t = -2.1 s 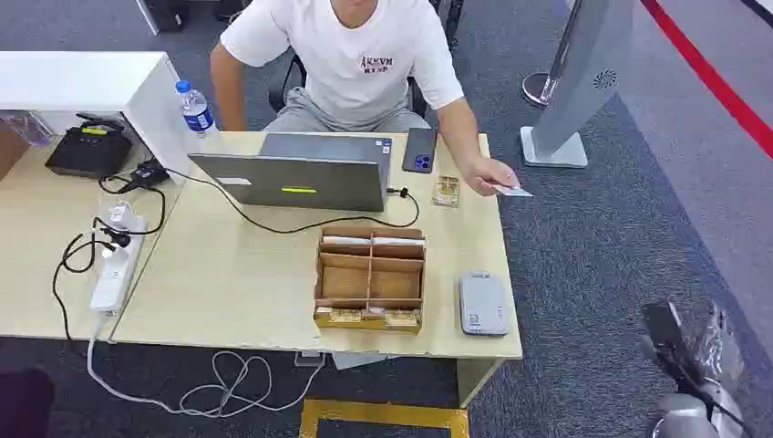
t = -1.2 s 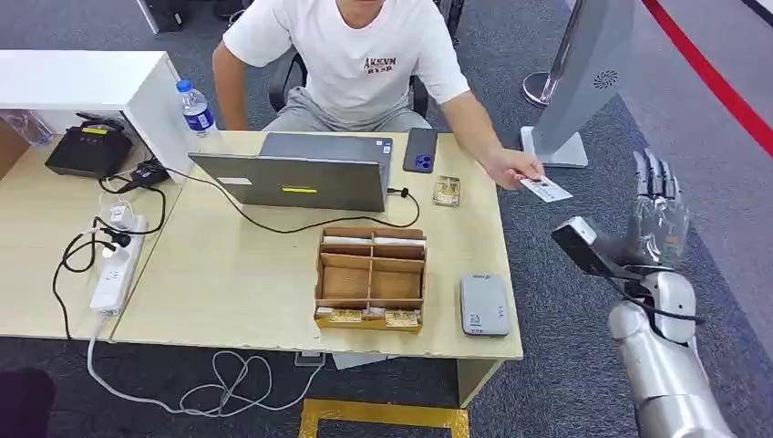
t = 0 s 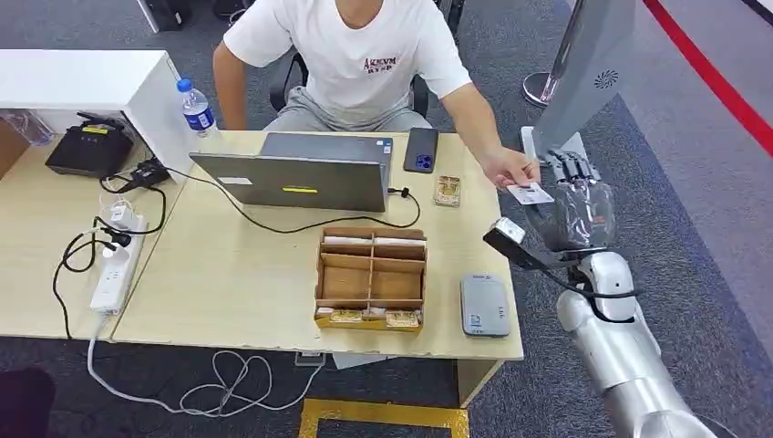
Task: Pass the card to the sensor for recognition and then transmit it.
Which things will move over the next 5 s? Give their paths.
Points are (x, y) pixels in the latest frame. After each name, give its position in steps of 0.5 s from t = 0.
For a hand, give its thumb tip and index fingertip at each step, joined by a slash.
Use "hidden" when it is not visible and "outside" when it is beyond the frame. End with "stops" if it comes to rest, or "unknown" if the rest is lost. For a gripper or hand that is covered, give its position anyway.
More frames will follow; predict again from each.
white ID card: (530, 192) (541, 182) (536, 189) (536, 221) (529, 262) (519, 282) (511, 288) (506, 288) (527, 185) (491, 156) (464, 137)
right robot hand: (529, 203)/(552, 157) (539, 186)/(543, 173) (531, 194)/(541, 180) (536, 226)/(545, 217) (529, 265)/(537, 254) (519, 286)/(525, 274) (510, 292)/(516, 281) (505, 293)/(510, 281) (523, 190)/(531, 175) (502, 189)/(509, 142) (486, 198)/(493, 125)
human hand: (528, 183)/(516, 185) (537, 175)/(528, 183) (513, 201)/(521, 203) (489, 213)/(499, 217) (487, 215)/(497, 218) (486, 216)/(496, 219) (486, 217)/(495, 219) (486, 217)/(495, 219) (525, 175)/(516, 186) (489, 149)/(488, 158) (461, 134)/(469, 141)

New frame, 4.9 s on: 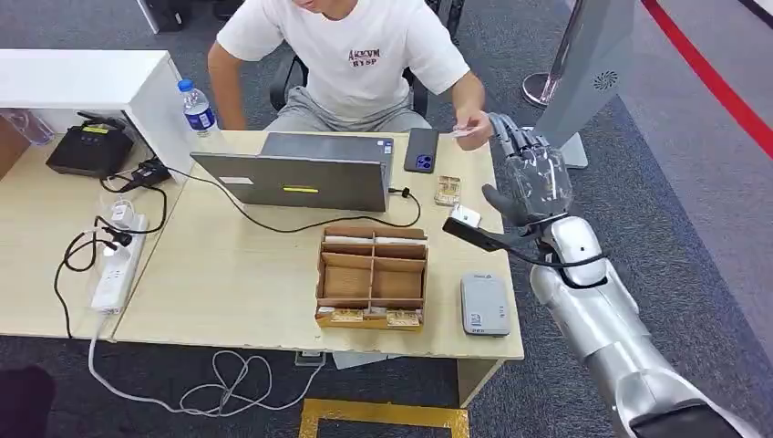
white ID card: (463, 132) (469, 159) (476, 186) (477, 198) stops
right robot hand: (486, 189)/(492, 115) (488, 236)/(498, 164) (491, 283)/(505, 214) (465, 321)/(473, 252) (434, 341)/(434, 272) (414, 346)/(412, 277) (401, 350)/(397, 281) (393, 355)/(385, 287) (405, 339)/(396, 272) (412, 336)/(406, 269) (411, 339)/(406, 281)
human hand: (460, 128)/(466, 136) (465, 155)/(478, 163) (469, 183)/(489, 191) (486, 204)/(503, 216) (494, 210)/(507, 225) stops

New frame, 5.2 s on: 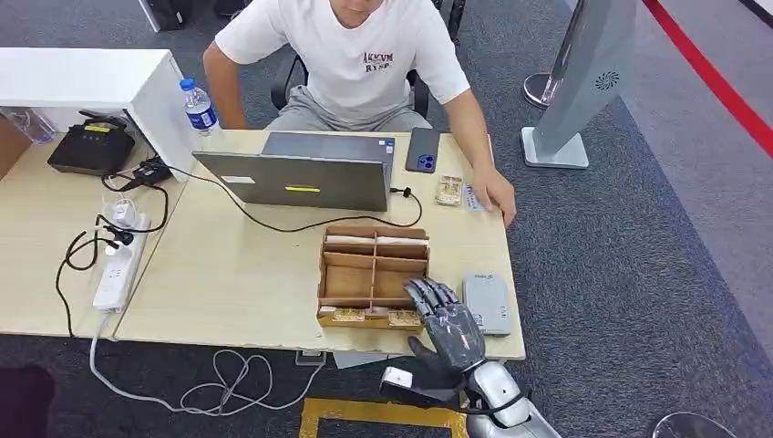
gold patterned card: (402, 318) (404, 318) (400, 315) (405, 252) (411, 189) (411, 137) (409, 140) (457, 177) (452, 184) (449, 190) (448, 191)
right robot hand: (411, 340)/(406, 286) (414, 324)/(411, 308) (411, 321)/(409, 306) (418, 258)/(417, 241) (425, 194)/(425, 176) (428, 142)/(427, 123) (424, 142)/(433, 112) (463, 160)/(510, 87) (595, 244)/(650, 208) outside outside
human hand: (489, 209)/(507, 225) (487, 208)/(506, 222) (466, 200)/(489, 205) (445, 197)/(465, 202) (423, 194)/(440, 200) (405, 179)/(413, 187) (415, 136)/(404, 149) (463, 161)/(466, 169) (454, 170)/(462, 175) (441, 180)/(454, 190) (429, 188)/(447, 203)

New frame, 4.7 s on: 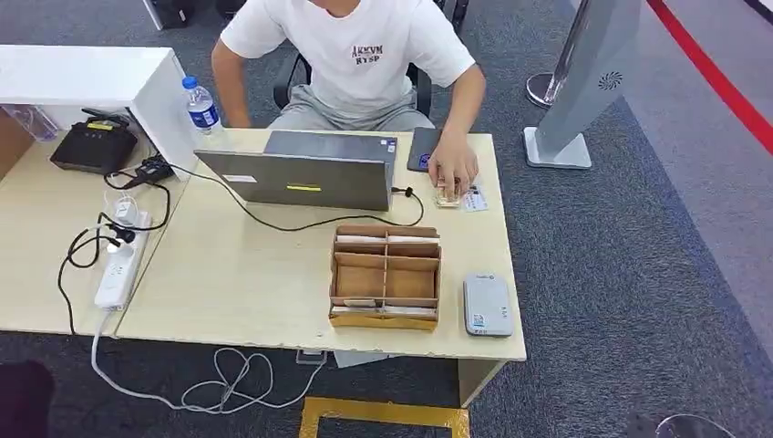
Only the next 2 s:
human hand: (435, 185)/(449, 198) (425, 190)/(446, 206) (461, 202)/(483, 223) (460, 208)/(474, 226) (460, 209)/(472, 225)

